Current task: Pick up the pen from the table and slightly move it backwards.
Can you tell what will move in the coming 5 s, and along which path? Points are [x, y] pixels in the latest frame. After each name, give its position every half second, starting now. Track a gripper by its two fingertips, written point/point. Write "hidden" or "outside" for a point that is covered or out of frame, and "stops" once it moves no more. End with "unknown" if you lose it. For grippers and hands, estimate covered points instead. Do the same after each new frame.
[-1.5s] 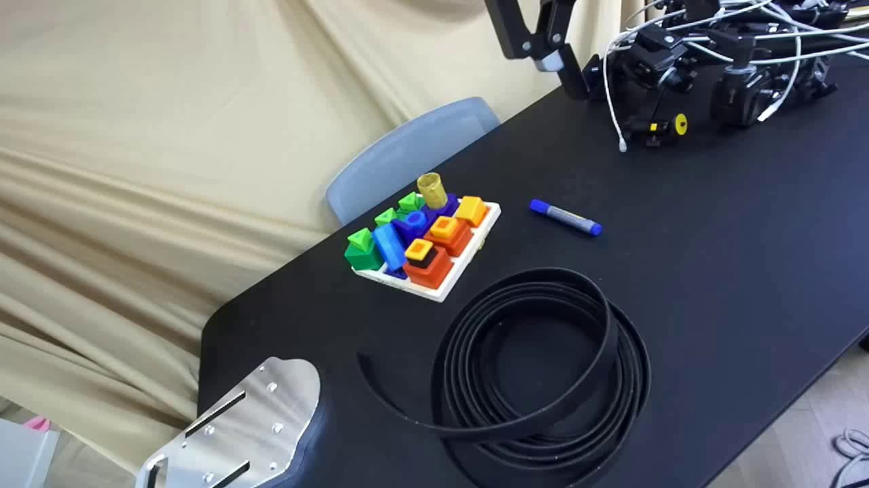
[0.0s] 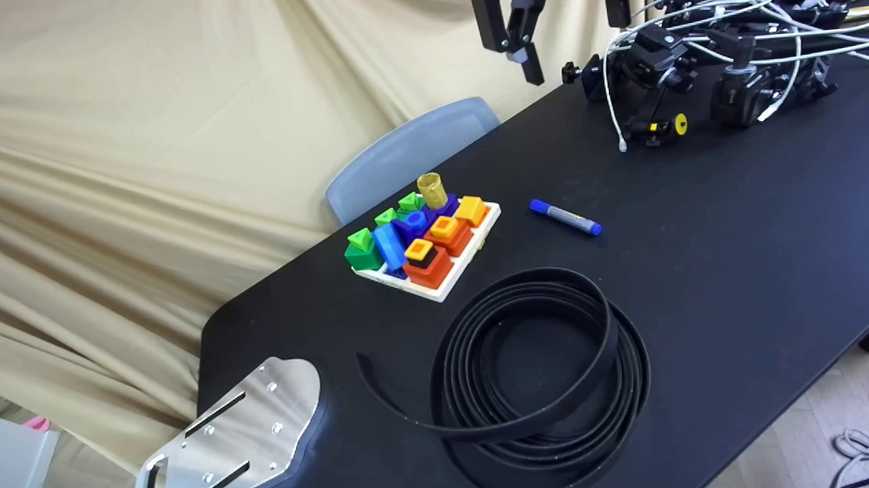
blue-capped marker pen: [566, 218] [566, 218] [566, 218] [566, 218] [566, 218] [566, 218] [566, 218] [564, 218] [574, 211] [621, 222] [640, 229]
black robot gripper: [536, 83]/[619, 26] [541, 107]/[595, 64] [559, 139]/[603, 100] [563, 168]/[604, 129] [553, 203]/[593, 167] [540, 221]/[581, 188] [547, 224]/[573, 204] [553, 223]/[564, 212] [562, 213]/[570, 205] [608, 221]/[617, 212] [615, 220]/[640, 205]

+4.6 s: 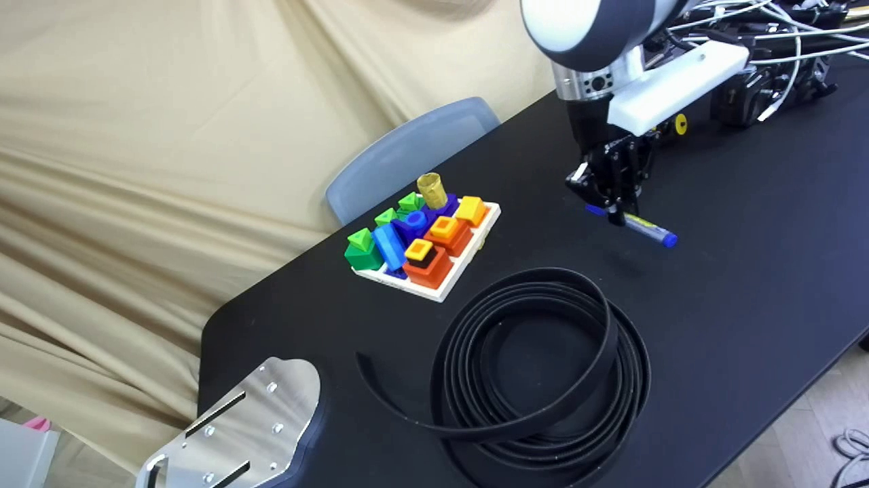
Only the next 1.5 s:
blue-capped marker pen: [631, 225] [642, 230] [652, 234] [659, 237]
black robot gripper: [618, 224]/[627, 214] [614, 220]/[644, 203] [611, 216]/[660, 192] [608, 213]/[671, 184]

